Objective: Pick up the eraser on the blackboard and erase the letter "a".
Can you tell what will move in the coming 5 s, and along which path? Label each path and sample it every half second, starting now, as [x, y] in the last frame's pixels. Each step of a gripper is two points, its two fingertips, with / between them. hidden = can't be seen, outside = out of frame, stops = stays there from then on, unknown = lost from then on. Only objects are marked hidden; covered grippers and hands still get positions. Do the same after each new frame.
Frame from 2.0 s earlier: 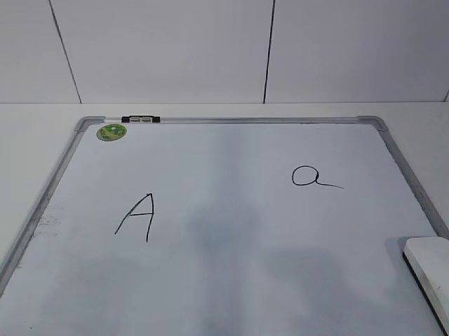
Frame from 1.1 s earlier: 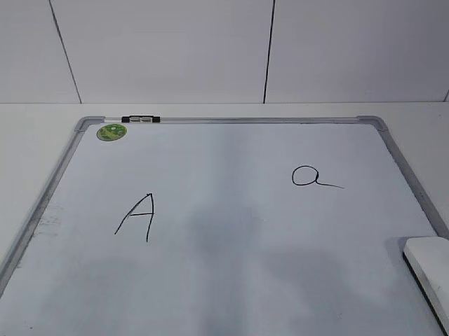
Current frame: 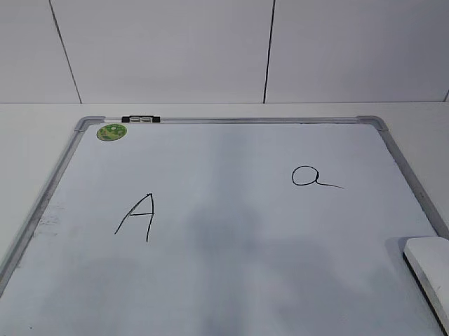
right gripper: outside outside outside outside [448, 271]/[448, 267] [442, 278]/[448, 274] [432, 288]/[448, 283] [428, 294]/[448, 288] [427, 297]/[448, 290] stops

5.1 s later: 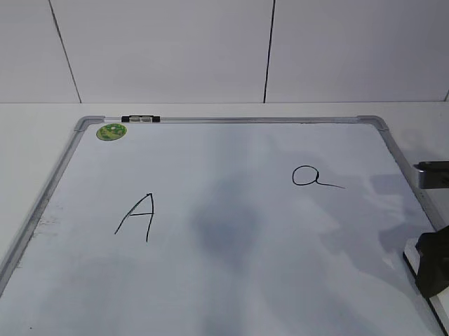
white board eraser: [448, 286] [448, 287] [448, 287] [448, 270] [448, 254] [448, 256] [448, 263] [448, 269] stops
right gripper: [425, 297]/[448, 289] [426, 297]/[448, 287] [426, 297]/[448, 287] [427, 279]/[448, 270] [428, 262]/[448, 252] [433, 264]/[448, 254] [439, 273]/[448, 262] [443, 279]/[448, 269] stops

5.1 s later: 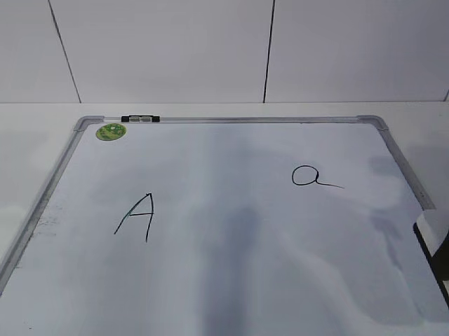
white board eraser: [448, 270] [448, 271] [448, 271] [448, 271] [448, 272] [448, 272] [448, 267] [448, 249] [395, 199] [355, 177] [331, 169]
left gripper: outside outside [19, 192]/[0, 193] [30, 206]/[8, 207] [37, 208]/[17, 209] [39, 213]/[22, 214] [37, 214]/[27, 215] stops
right gripper: [440, 280]/[448, 270] [440, 281]/[448, 270] [440, 281]/[448, 270] [440, 281]/[448, 270] [440, 281]/[448, 271] [440, 281]/[448, 271] [439, 277]/[448, 266] [434, 258]/[448, 247] [367, 202]/[419, 189] [332, 180]/[375, 168] [310, 172]/[349, 161]

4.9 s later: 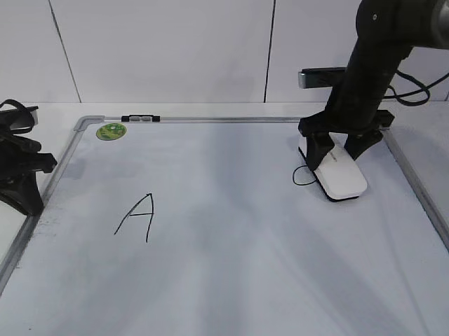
white board eraser: [333, 168] [321, 176] [315, 178] [320, 177] [354, 169] [333, 174] [296, 182] [326, 156] [377, 170] [404, 174] [421, 180]
right gripper: [311, 171]/[351, 160] [301, 181]/[339, 167] [294, 182]/[333, 169] [299, 181]/[338, 169] [332, 172]/[372, 163] [312, 178]/[351, 167] [275, 187]/[314, 171] [303, 165]/[347, 144] [350, 176]/[397, 158] [375, 178]/[426, 166] [391, 183]/[444, 176]

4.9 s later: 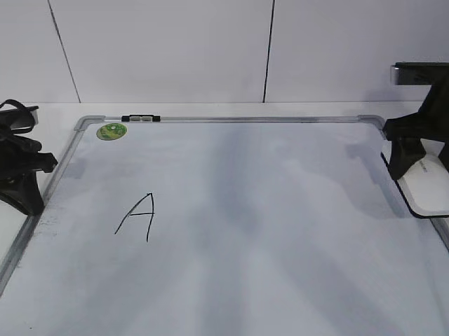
white board eraser: [424, 176] [408, 191] [406, 190] [409, 188] [410, 187] [405, 187] stops
left gripper: [37, 214]/[28, 215] [37, 214]/[28, 215] [37, 214]/[28, 215] [37, 214]/[28, 215] [37, 214]/[28, 215] [37, 214]/[28, 215] [37, 214]/[28, 215] [38, 214]/[28, 214] [37, 200]/[19, 201] [34, 174]/[3, 175] [6, 115]/[0, 117]
right gripper: [394, 180]/[448, 172] [382, 193]/[431, 187] [380, 192]/[429, 186] [384, 190]/[431, 183] [384, 189]/[432, 182] [381, 188]/[428, 183] [383, 181]/[429, 178] [395, 166]/[441, 163] [402, 156]/[448, 152] [405, 145]/[448, 142] [432, 163]/[448, 160]

